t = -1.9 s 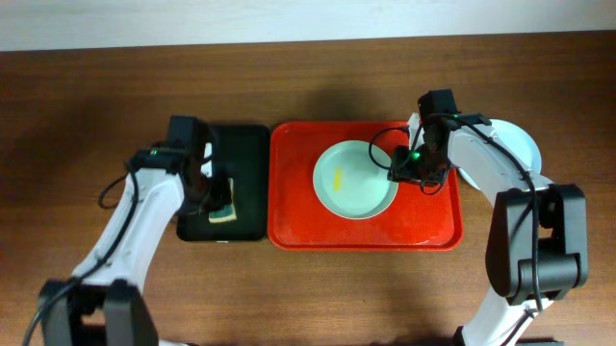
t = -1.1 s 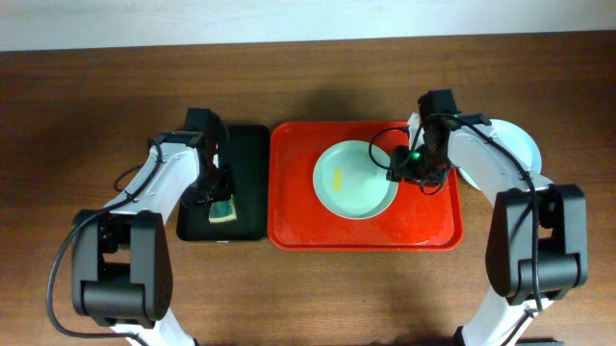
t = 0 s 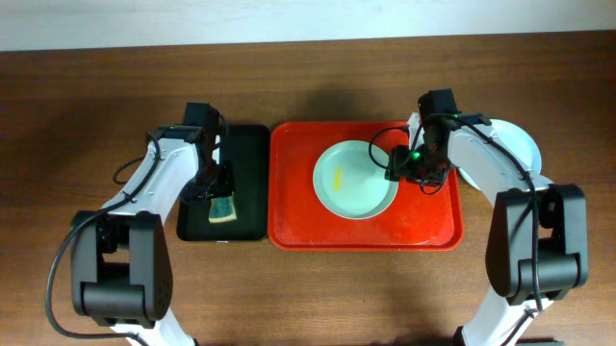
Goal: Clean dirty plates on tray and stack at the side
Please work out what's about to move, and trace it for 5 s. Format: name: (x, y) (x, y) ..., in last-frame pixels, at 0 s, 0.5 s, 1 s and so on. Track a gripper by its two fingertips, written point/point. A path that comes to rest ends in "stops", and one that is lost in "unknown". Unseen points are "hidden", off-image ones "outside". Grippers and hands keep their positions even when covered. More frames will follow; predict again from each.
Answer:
pale green plate: (355, 180) (355, 180) (355, 180) (342, 182) (335, 183) (331, 184) (327, 185) stops
green and yellow sponge: (221, 201) (221, 201) (219, 196) (213, 178) (211, 173) (213, 176) (215, 179) (248, 162) (289, 166) (303, 173) (310, 179)
robot's left gripper: (210, 195)/(226, 193) (215, 202)/(225, 200) (219, 190)/(219, 190) (207, 161)/(207, 161) (207, 162)/(207, 162) (207, 162)/(207, 162) (213, 172)/(213, 172) (246, 150)/(246, 150) (300, 163)/(300, 163) (302, 172)/(302, 172) (317, 175)/(317, 175)
robot's right gripper: (386, 176)/(409, 180) (386, 176)/(409, 179) (386, 178)/(404, 181) (381, 183)/(381, 183) (377, 179)/(380, 179) (364, 181)/(374, 181) (368, 182)/(368, 182) stops

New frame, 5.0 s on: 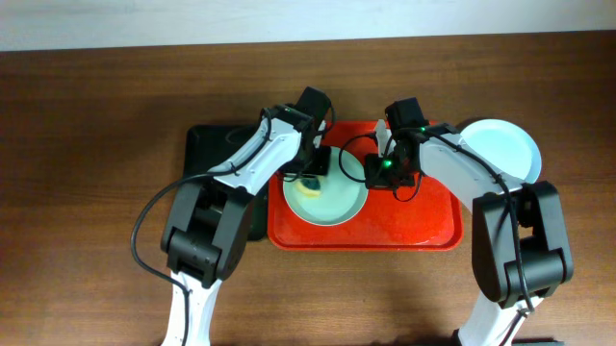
green and yellow sponge: (310, 179) (303, 166) (312, 179) (321, 184) (301, 169) stops
robot's left gripper: (317, 175)/(317, 175) (307, 162)/(307, 162) (310, 182)/(310, 182) (324, 179)/(324, 179) (302, 162)/(302, 162) stops

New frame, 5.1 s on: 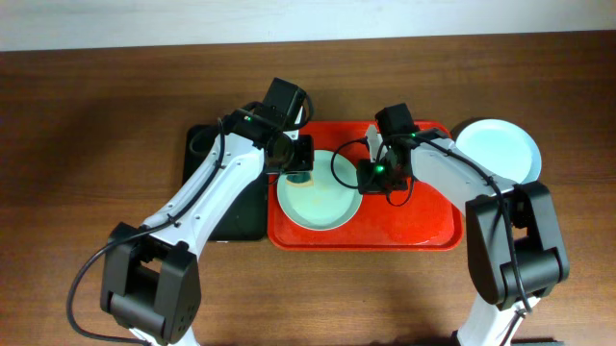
green and yellow sponge: (300, 169) (301, 174) (300, 185) (310, 186) (301, 190) (306, 170) (250, 177) (278, 173) (304, 182) (309, 190) (246, 191)
robot's left gripper: (301, 161)/(301, 161) (302, 168)/(302, 168) (300, 184)/(300, 184) (323, 181)/(323, 181) (300, 188)/(300, 188) (324, 179)/(324, 179) (237, 170)/(237, 170) (276, 164)/(276, 164) (301, 186)/(301, 186) (333, 184)/(333, 184) (246, 181)/(246, 181)

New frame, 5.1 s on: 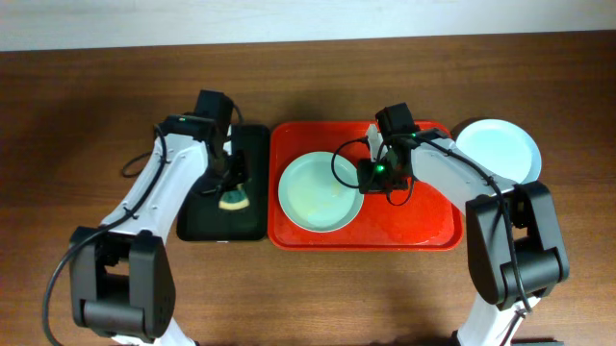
green and yellow sponge: (233, 191) (226, 196) (226, 197) (226, 199) stops
robot's left gripper: (232, 186)/(232, 186) (225, 193)/(225, 193) (225, 195)/(225, 195) (226, 199)/(226, 199) (212, 185)/(237, 180) (119, 159)/(165, 132) stops

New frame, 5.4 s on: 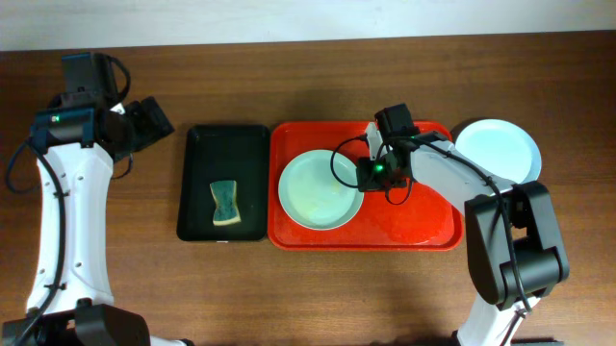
pale green plate: (321, 189) (323, 189) (322, 188) (320, 154) (275, 141) (237, 124) (229, 109) (233, 107) (233, 115) (270, 136) (402, 103)
robot's left gripper: (112, 151)/(158, 124) (79, 169)/(127, 139) stops
robot's right gripper: (360, 183)/(360, 183) (361, 184)/(361, 184) (361, 183)/(361, 183) (366, 144)/(366, 144) (314, 134)/(314, 134) (266, 110)/(266, 110) (249, 96)/(249, 96) (249, 96)/(250, 96) (252, 97)/(252, 97) (290, 128)/(290, 127) (494, 121)/(494, 122)

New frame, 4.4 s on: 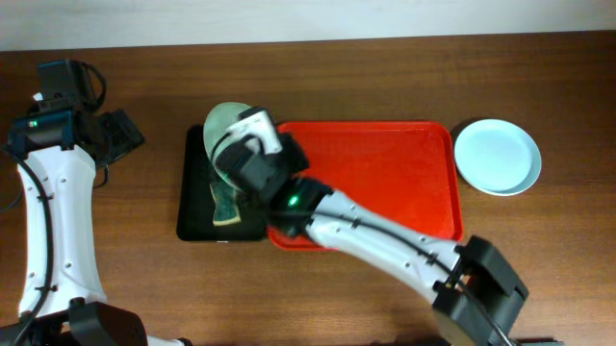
pale green plate: (242, 147) (383, 93) (479, 143) (511, 160) (498, 154) stops
robot's right gripper: (277, 131)/(277, 130) (447, 106)/(447, 106) (569, 178)/(570, 178) (549, 182)/(549, 182) (521, 165)/(544, 185) (438, 158)/(478, 161) (434, 159)/(474, 160) (434, 159)/(474, 160) (444, 144)/(489, 142) (492, 139)/(561, 130) (499, 238)/(585, 224)

